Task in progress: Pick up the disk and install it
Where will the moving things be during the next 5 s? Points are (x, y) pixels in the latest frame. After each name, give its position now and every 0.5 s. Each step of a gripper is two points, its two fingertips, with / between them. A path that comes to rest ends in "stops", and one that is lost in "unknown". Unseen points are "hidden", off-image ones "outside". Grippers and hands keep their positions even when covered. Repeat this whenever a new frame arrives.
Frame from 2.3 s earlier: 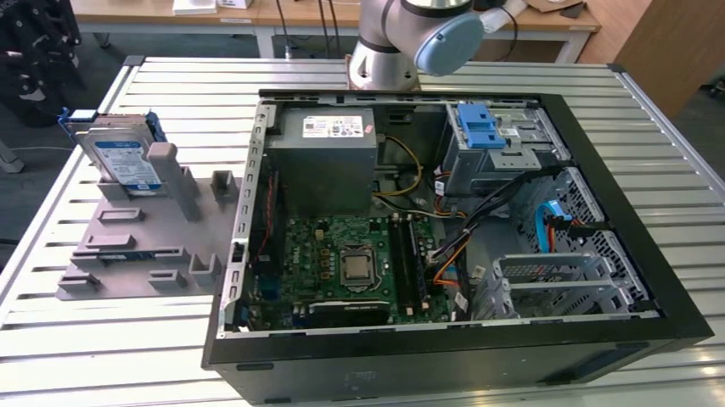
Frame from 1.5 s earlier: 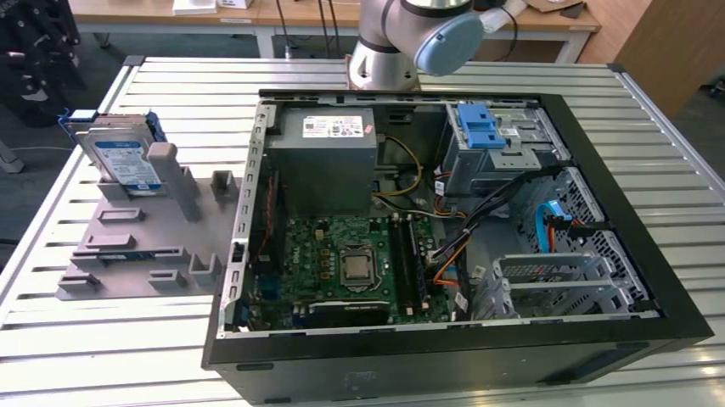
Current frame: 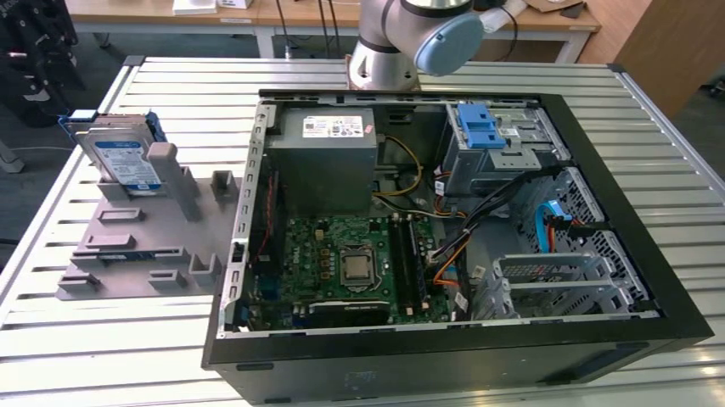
black robot gripper: (50, 124)/(80, 86) (50, 124)/(80, 86) (51, 124)/(81, 86) (52, 125)/(82, 87) (53, 125)/(84, 88) (55, 126)/(85, 89) (56, 127)/(86, 90) (57, 128)/(87, 91) (60, 129)/(88, 92) stops

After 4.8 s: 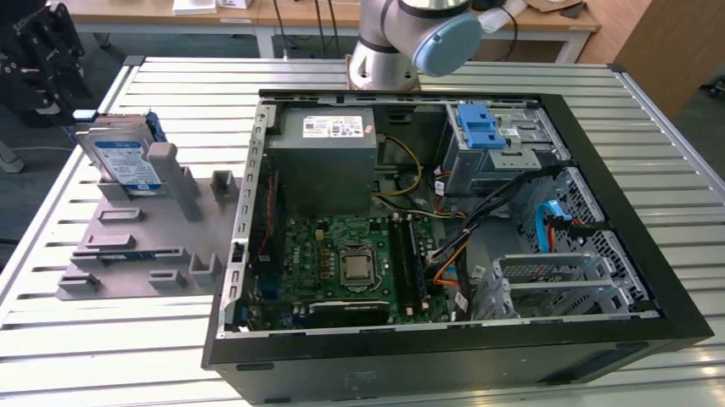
black robot gripper: (63, 131)/(89, 96) (66, 132)/(90, 98) (67, 132)/(91, 100) (70, 133)/(92, 102) (73, 135)/(93, 105) (75, 136)/(94, 108) (78, 137)/(95, 111) (81, 138)/(96, 113) stops

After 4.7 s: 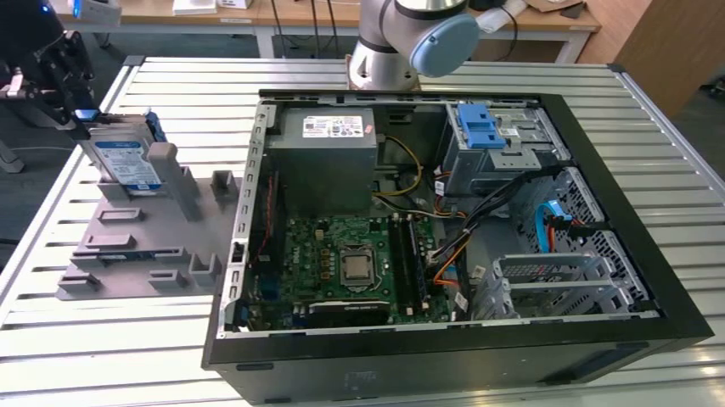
black robot gripper: (84, 139)/(97, 118) (85, 140)/(98, 118) (86, 141)/(99, 120) (87, 144)/(100, 122) (89, 146)/(101, 124) (90, 147)/(102, 126) (91, 148)/(103, 128) (92, 149)/(103, 129) (92, 149)/(103, 129) stops

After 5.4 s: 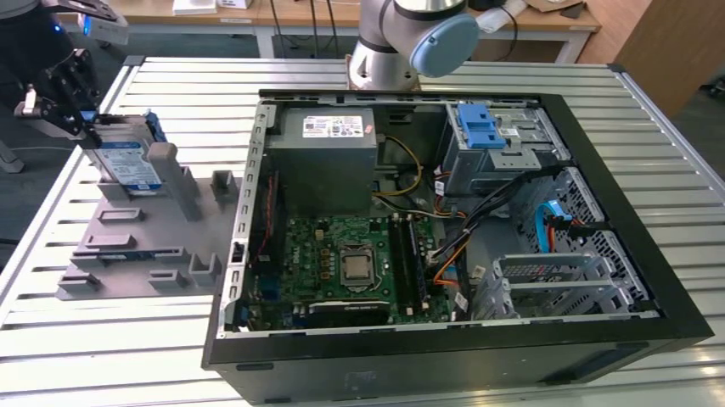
black robot gripper: (95, 147)/(101, 135) (95, 146)/(101, 134) (95, 145)/(100, 133) (94, 144)/(99, 132) (93, 143)/(98, 130) (91, 141)/(97, 129) (90, 140)/(96, 128) (89, 139)/(95, 126) stops

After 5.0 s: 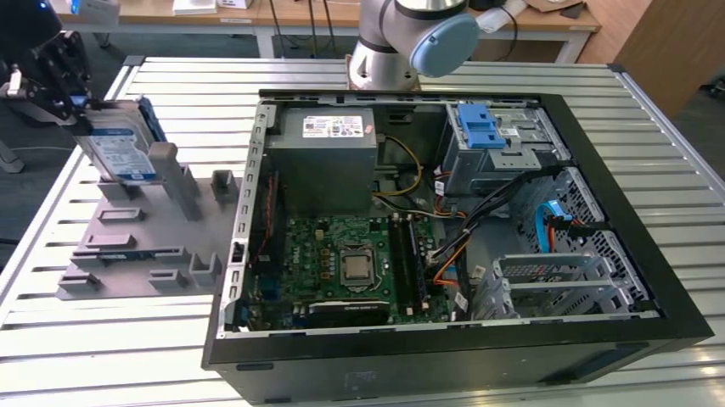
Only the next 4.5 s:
black robot gripper: (86, 135)/(92, 122) (85, 133)/(91, 120) (84, 131)/(90, 119) (83, 130)/(88, 118) (82, 128)/(88, 116) (82, 127)/(87, 115) (81, 126)/(86, 113) stops

